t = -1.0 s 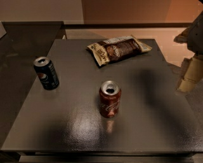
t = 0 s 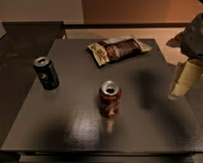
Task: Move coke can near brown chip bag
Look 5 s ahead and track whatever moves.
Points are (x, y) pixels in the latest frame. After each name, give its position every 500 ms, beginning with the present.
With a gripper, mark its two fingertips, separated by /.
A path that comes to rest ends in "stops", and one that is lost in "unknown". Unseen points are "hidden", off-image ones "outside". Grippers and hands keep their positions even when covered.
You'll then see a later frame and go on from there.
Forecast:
red coke can: (110, 99) (110, 99) (110, 99) (110, 99) (110, 99) (110, 99) (110, 99) (110, 98) (109, 96) (115, 84) (121, 70)
robot gripper: (172, 97)/(167, 44) (159, 104)/(154, 50) (147, 110)/(142, 55) (136, 115)/(131, 60) (128, 118)/(122, 63) (120, 119)/(115, 67) (115, 119)/(109, 71) (108, 107)/(106, 80) (107, 102)/(105, 79) (111, 88)/(113, 67) (116, 73)/(121, 53)

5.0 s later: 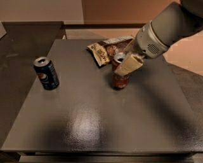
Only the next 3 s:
red coke can: (121, 70) (125, 61) (128, 54) (130, 53) (131, 54) stops
robot gripper: (116, 73)/(121, 53) (120, 62)/(125, 46) (123, 54)/(129, 40) (125, 53)/(130, 40) (126, 54)/(131, 41) (126, 56)/(132, 41) (125, 59)/(133, 39)

